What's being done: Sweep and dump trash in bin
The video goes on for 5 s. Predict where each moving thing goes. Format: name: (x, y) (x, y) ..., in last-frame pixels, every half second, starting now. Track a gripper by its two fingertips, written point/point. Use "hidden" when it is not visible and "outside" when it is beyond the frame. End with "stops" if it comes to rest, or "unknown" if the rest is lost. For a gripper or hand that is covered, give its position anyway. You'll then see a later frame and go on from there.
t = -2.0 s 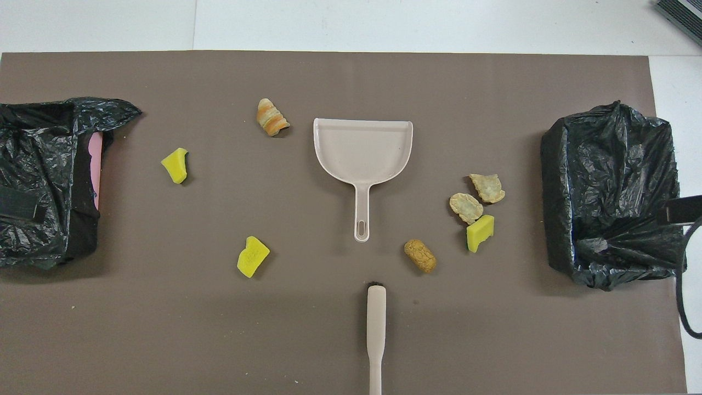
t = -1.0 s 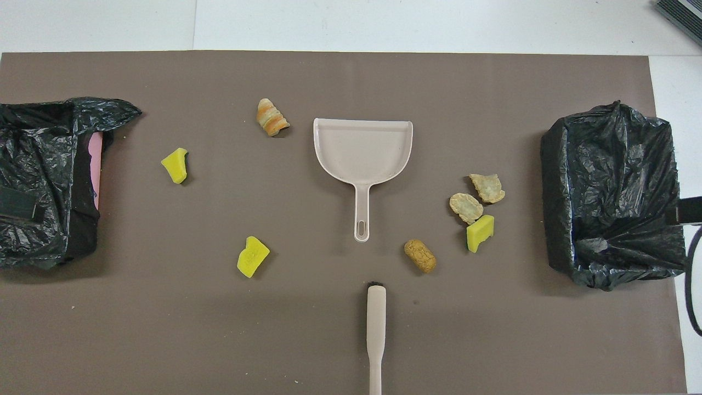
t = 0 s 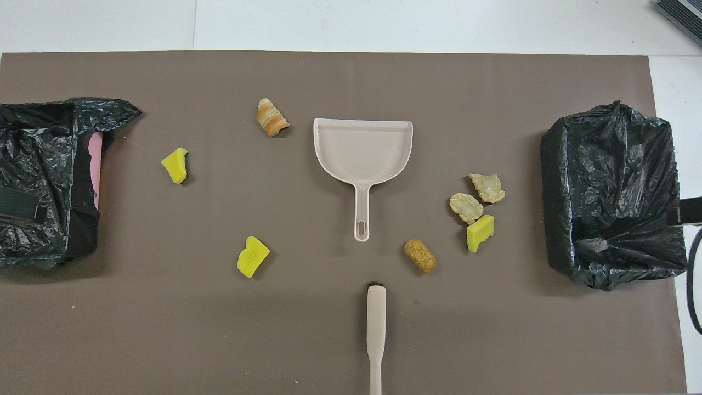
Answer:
left gripper: (45, 216)/(37, 207) (58, 221)/(50, 213) (121, 250)/(112, 244) (246, 309)/(234, 306) (342, 380)/(330, 376) outside (384, 394)/(364, 394) (383, 394)/(365, 394) (382, 393)/(366, 393) (379, 390)/(367, 390) (377, 388)/(366, 388)
right gripper: (670, 218)/(678, 211) (668, 219)/(675, 211) (665, 219)/(673, 212) (665, 219)/(672, 212) (665, 219)/(672, 212) (660, 221)/(668, 214) (654, 224)/(662, 217) stops

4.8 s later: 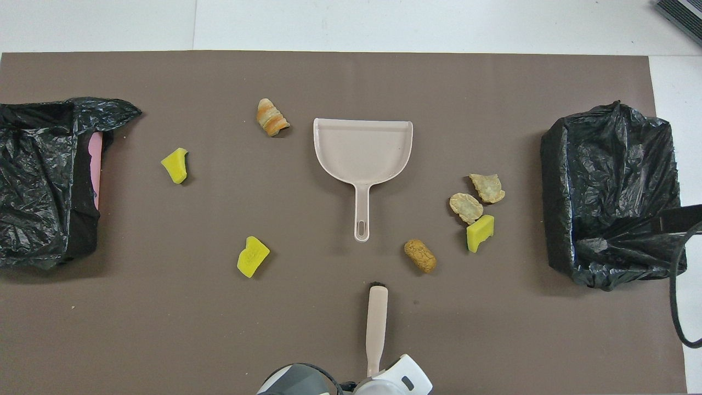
beige hand brush: (375, 343) (375, 343) (375, 343) (364, 341) (332, 325) (301, 299) (282, 294) (271, 305) (267, 322) (249, 305) (237, 269)
larger yellow sponge piece: (252, 257) (252, 257) (252, 257) (252, 257) (252, 257) (252, 257) (252, 257) (252, 257) (252, 257) (250, 255) (236, 229)
left gripper: (377, 388)/(366, 388) (377, 388)/(366, 388) (377, 390)/(366, 390) (367, 387)/(356, 387) (338, 369)/(326, 369) (309, 342)/(297, 343) (291, 335)/(279, 335) (279, 347)/(267, 347) (257, 362)/(246, 358) (238, 348)/(227, 342) (219, 311)/(208, 305)
right gripper: (652, 225)/(659, 218) (652, 225)/(659, 218) (652, 225)/(659, 218) (652, 225)/(659, 219) (648, 228)/(656, 222) (628, 232)/(636, 225) (513, 209)/(524, 205) (368, 177)/(384, 177) (354, 209)/(372, 209) (356, 216)/(369, 216) (361, 217)/(373, 214)

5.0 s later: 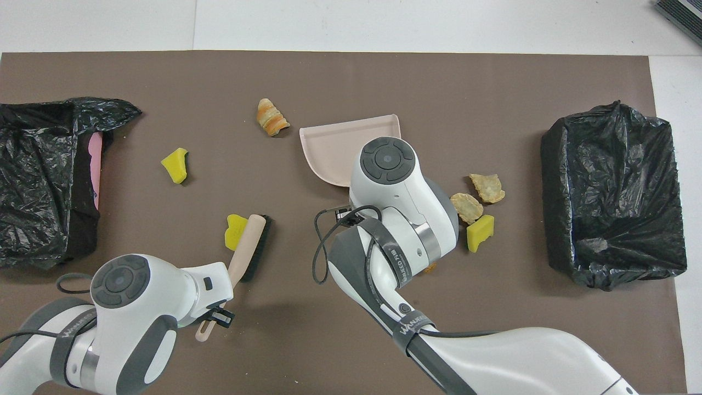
beige dustpan: (354, 165) (358, 178) (355, 196) (347, 210) stops
beige hand brush: (238, 273) (226, 228) (201, 183) (169, 156) (145, 165) (129, 181) (158, 196) (249, 229) (299, 224) (282, 202) (234, 161)
small yellow sponge piece: (175, 166) (175, 166) (175, 166) (175, 166) (175, 166) (175, 166) (196, 170) (276, 186) (335, 195) (341, 195) (341, 195)
larger yellow sponge piece: (237, 233) (229, 193) (223, 176) (223, 184) (223, 184) (223, 184) (234, 190) (292, 209) (343, 220) (349, 222) (349, 222)
left gripper: (220, 315)/(209, 309) (207, 268)/(198, 261) (182, 222)/(173, 215) (151, 197)/(141, 190) (130, 202)/(120, 196) (119, 214)/(108, 209) (152, 230)/(141, 225) (251, 261)/(239, 260) (300, 260)/(288, 258) (281, 238)/(269, 235) (226, 199)/(215, 193)
right gripper: (358, 217)/(370, 215) (400, 214)/(407, 207) (419, 220)/(422, 209) (411, 229)/(413, 218) stops

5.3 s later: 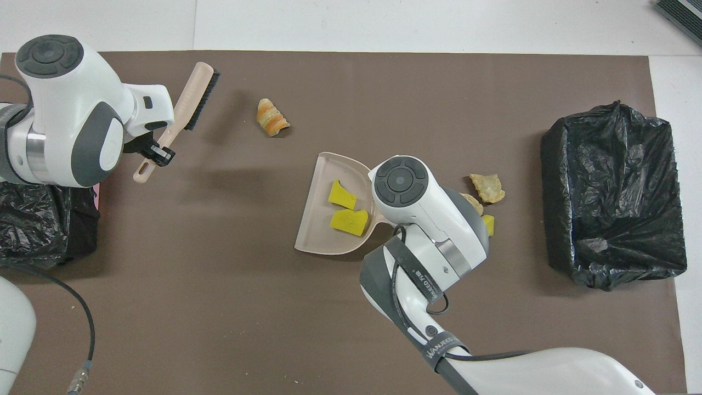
beige dustpan: (346, 210) (346, 210) (346, 210) (347, 210) (347, 210) (348, 208) (352, 205) (357, 202) stops
beige hand brush: (179, 119) (205, 100) (228, 109) (250, 141) (272, 185) (287, 211) (282, 223) (296, 238) (309, 254) (324, 296) (330, 338)
small yellow sponge piece: (341, 195) (341, 195) (342, 195) (342, 195) (342, 195) (344, 194) (348, 192) (351, 189) stops
striped croissant piece: (271, 117) (271, 117) (273, 120) (283, 145) (300, 193) (313, 219) (320, 219) (324, 215) stops
left gripper: (163, 158)/(155, 150) (185, 136)/(176, 129) (210, 142)/(201, 134) (230, 172)/(223, 163) (253, 214)/(245, 206) (276, 242)/(265, 235) (276, 257)/(265, 252) (297, 268)/(285, 265) (316, 286)/(304, 286) (331, 335)/(319, 335) (340, 382)/(328, 383)

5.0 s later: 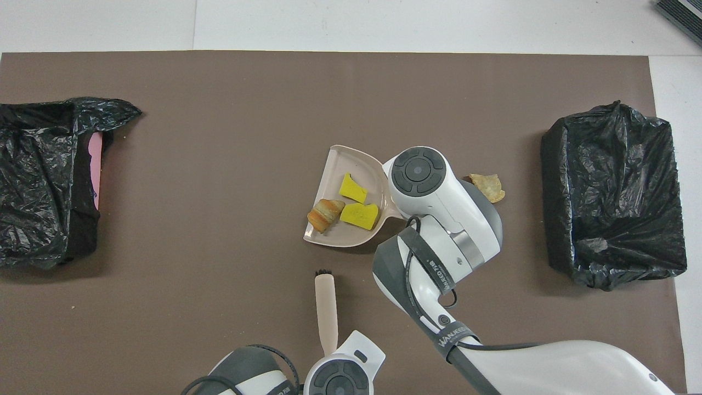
beige dustpan: (358, 202) (372, 187) (392, 169) (543, 163) (653, 188) (690, 206) (691, 202) (683, 174) (612, 129) (546, 119) (444, 122)
beige hand brush: (329, 337) (341, 348) (341, 348) (345, 346) stops
small yellow sponge piece: (352, 189) (367, 173) (387, 156) (529, 146) (636, 170) (637, 196) (608, 221) (606, 223) (605, 223) (605, 223) hidden
larger yellow sponge piece: (360, 216) (374, 202) (391, 187) (538, 187) (659, 212) (683, 229) (621, 241) (623, 243) (624, 245) (624, 245) hidden
striped croissant piece: (325, 214) (338, 198) (353, 179) (493, 172) (608, 203) (639, 236) (600, 244) (599, 245) (601, 246) (601, 246) hidden
left gripper: (339, 381)/(327, 382) (353, 393)/(341, 394) (353, 393)/(341, 394) (355, 390)/(343, 391) (356, 387)/(343, 388) (384, 320)/(369, 321) (293, 187)/(279, 186) (219, 178)/(205, 175) (100, 208)/(92, 205) (91, 203)/(83, 199) (77, 192)/(69, 187)
right gripper: (420, 225)/(423, 214) (434, 213)/(439, 202) (458, 202)/(463, 191) (645, 213)/(650, 200) outside outside outside outside outside (602, 195)/(614, 185) (454, 195)/(467, 192)

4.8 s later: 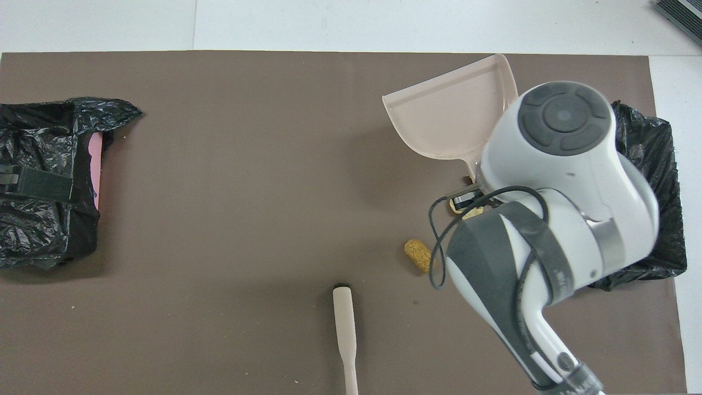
beige dustpan: (460, 117) (418, 129) (372, 141) (345, 150) (343, 156) stops
left gripper: (78, 192)/(70, 188) (76, 191)/(68, 187) (76, 196)/(67, 191) (76, 202)/(67, 195) (75, 206)/(66, 199) (72, 215)/(64, 208) (73, 220)/(65, 213) (130, 207)/(122, 201) (233, 193)/(223, 189) (356, 200)/(339, 198) (351, 206)/(333, 205)
right gripper: (474, 194)/(488, 190) (419, 197)/(432, 195) (366, 199)/(378, 199) (335, 202)/(347, 203) (335, 206)/(348, 207) (317, 234)/(335, 236) (303, 297)/(321, 298) (319, 356)/(338, 356) (341, 394)/(360, 394) stops

